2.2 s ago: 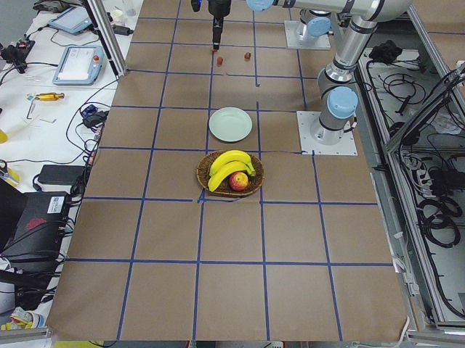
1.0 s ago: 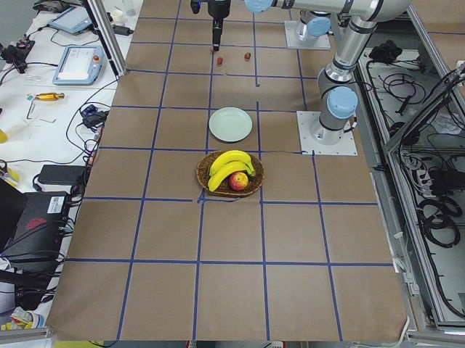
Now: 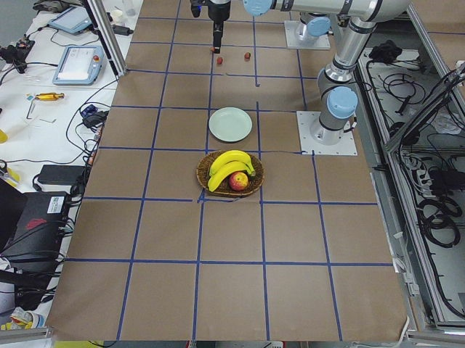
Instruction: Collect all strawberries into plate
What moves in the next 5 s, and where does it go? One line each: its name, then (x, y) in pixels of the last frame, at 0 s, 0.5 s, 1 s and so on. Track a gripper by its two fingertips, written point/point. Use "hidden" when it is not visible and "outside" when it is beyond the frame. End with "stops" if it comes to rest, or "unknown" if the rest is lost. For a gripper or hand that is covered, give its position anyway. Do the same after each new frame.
red strawberry: (214, 50) (214, 50) (214, 50) (214, 50) (214, 52) (214, 55) (214, 59) (227, 73) (230, 78) stops
robot's right gripper: (212, 1)/outside (213, 30)/(212, 21) (218, 47)/(217, 38) (219, 53)/(218, 45) (216, 53)/(216, 47) (214, 51)/(213, 48) (213, 60)/(213, 56) (229, 78)/(229, 75) (230, 78)/(230, 69) (222, 65)/(222, 55) (222, 67)/(222, 57)

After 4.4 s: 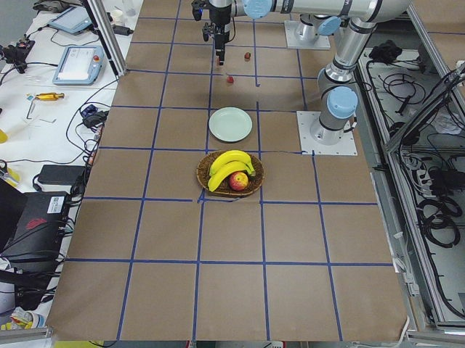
red strawberry: (219, 61) (219, 61) (219, 61) (223, 68) (227, 77) (231, 87) stops
robot's right gripper: (222, 66)/(222, 55) (223, 66)/(222, 56) (222, 67)/(222, 60) (218, 66)/(218, 62) (228, 83)/(228, 79) (235, 93)/(236, 88) (233, 68)/(234, 57) (242, 56)/(240, 45) (249, 62)/(248, 51) (250, 61)/(249, 54) (240, 59)/(239, 55)

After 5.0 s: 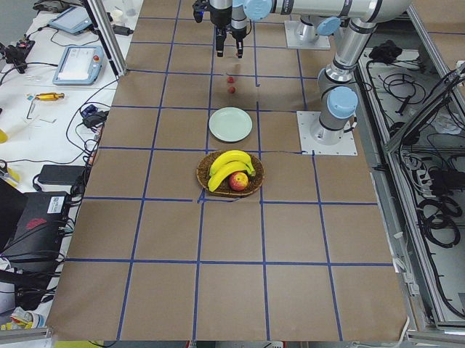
red strawberry: (239, 55) (229, 70) (219, 85) (223, 94) (225, 99) stops
robot's left gripper: (220, 57)/(221, 43) (220, 57)/(221, 42) (220, 57)/(221, 42) (220, 57)/(221, 42) (220, 57)/(221, 42) (220, 57)/(221, 42) (221, 57)/(222, 42) (222, 61)/(222, 47) (222, 76)/(223, 62) (221, 94)/(221, 81) (224, 102)/(222, 91)
robot's right gripper: (241, 59)/(240, 55) (223, 72)/(224, 69) (220, 90)/(221, 86) (226, 100)/(226, 96) (229, 94)/(231, 86) (222, 47)/(223, 39) (222, 8)/outside outside stops

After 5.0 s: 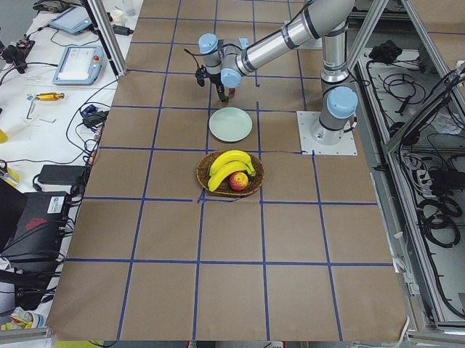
red strawberry: (232, 90) (232, 90) (232, 90) hidden hidden hidden hidden (232, 92) (231, 99) (231, 106) (233, 111)
red strawberry: (225, 99) (224, 99) (222, 98) (227, 104) (238, 116) (246, 125) stops
robot's left gripper: (224, 102)/(222, 91) (228, 106)/(226, 98) (227, 105)/(226, 100) (224, 104)/(224, 100) (235, 118)/(235, 111) (236, 106)/(230, 94) (236, 94)/(227, 85) (235, 93)/(229, 87) (228, 93)/(225, 89) (232, 109)/(229, 105) (235, 113)/(232, 107)

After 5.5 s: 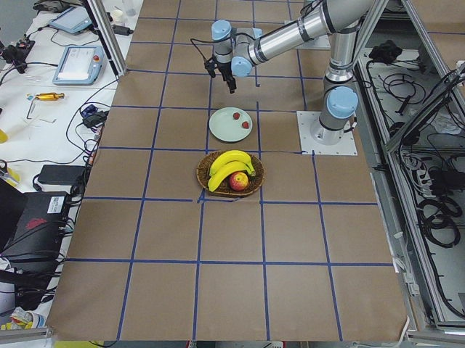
red strawberry: hidden hidden (229, 80) (229, 88) (231, 103) (232, 118) (233, 128) (233, 132) (234, 136) stops
robot's left gripper: (232, 93)/(226, 82) (232, 84)/(227, 74) (233, 85)/(230, 79) (223, 86)/(223, 82) (225, 107)/(225, 102) (232, 123)/(233, 116) (221, 95)/(222, 81) (218, 59)/(221, 45) (217, 55)/(220, 41) (216, 55)/(220, 42) (215, 53)/(217, 39)

